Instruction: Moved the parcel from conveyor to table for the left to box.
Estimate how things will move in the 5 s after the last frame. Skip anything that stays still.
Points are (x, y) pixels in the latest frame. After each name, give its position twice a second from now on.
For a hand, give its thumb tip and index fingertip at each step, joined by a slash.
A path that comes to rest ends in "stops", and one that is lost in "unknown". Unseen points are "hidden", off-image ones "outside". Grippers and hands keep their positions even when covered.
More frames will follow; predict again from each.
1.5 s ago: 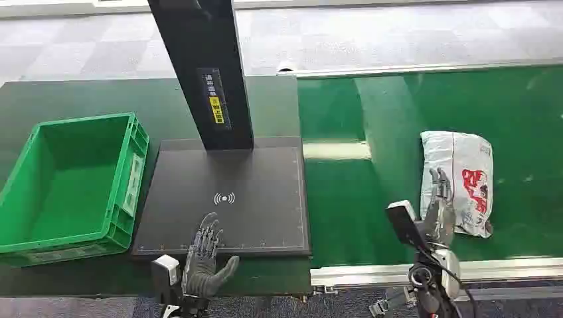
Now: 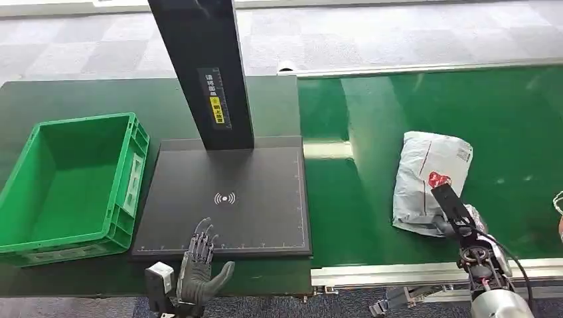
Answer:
white plastic parcel with red print: (431, 184) (372, 174) (313, 164) (274, 165) (269, 180) (269, 180) (269, 180) (276, 177) (283, 186) (282, 190) (281, 191)
left robot hand: (230, 264)/(208, 219) (225, 251)/(199, 213) (220, 239)/(190, 207) (218, 229)/(185, 201) (223, 228)/(192, 194) (248, 232)/(225, 178) (289, 213)/(289, 170) (296, 207)/(294, 181) (297, 203)/(291, 184) (289, 187)/(278, 172) (280, 162)/(266, 144)
right robot hand: (435, 221)/(449, 200) (380, 205)/(390, 184) (324, 189)/(332, 169) (283, 188)/(291, 157) (276, 203)/(292, 146) (307, 190)/(337, 119) (295, 189)/(325, 105) (289, 184)/(322, 92) (293, 179)/(329, 87) (300, 176)/(338, 86) (306, 173)/(347, 85)

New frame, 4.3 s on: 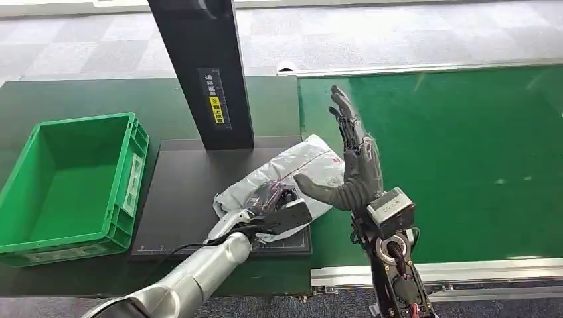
white plastic parcel with red print: (282, 190) (281, 191) (281, 191) (281, 191) (281, 191) (279, 191) (276, 191) (261, 188) (206, 107) (119, 132) (57, 156)
left robot hand: (293, 197)/(283, 184) (284, 172)/(271, 155) (292, 184)/(292, 157) (303, 206)/(308, 177) (304, 211)/(306, 185) (304, 211)/(306, 187) (302, 211)/(304, 191) (289, 205)/(288, 185) (199, 122)/(195, 106) (133, 132)/(122, 115) (87, 142)/(64, 121)
right robot hand: (297, 177)/(334, 86) (304, 174)/(343, 85) (305, 172)/(346, 84) (304, 172)/(345, 83) (303, 172)/(344, 83) (301, 172)/(343, 82) (300, 172)/(342, 82) (302, 171)/(346, 79) (318, 176)/(371, 86) (320, 183)/(375, 89) (319, 187)/(374, 90)

